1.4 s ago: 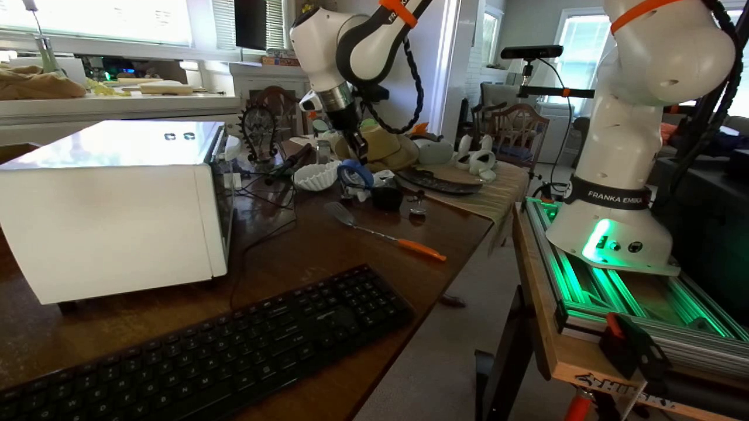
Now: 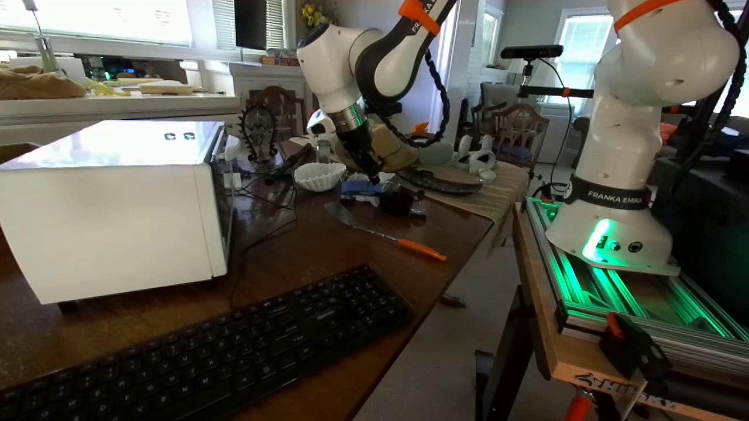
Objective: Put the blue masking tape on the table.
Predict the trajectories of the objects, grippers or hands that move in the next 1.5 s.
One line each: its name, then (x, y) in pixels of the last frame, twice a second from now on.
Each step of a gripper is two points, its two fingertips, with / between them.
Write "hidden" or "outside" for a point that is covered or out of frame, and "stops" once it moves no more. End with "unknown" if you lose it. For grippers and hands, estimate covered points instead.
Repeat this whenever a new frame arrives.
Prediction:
gripper: (375, 182)/(375, 182) (375, 181)/(380, 184) (360, 160)/(378, 169) (366, 128)/(384, 136)

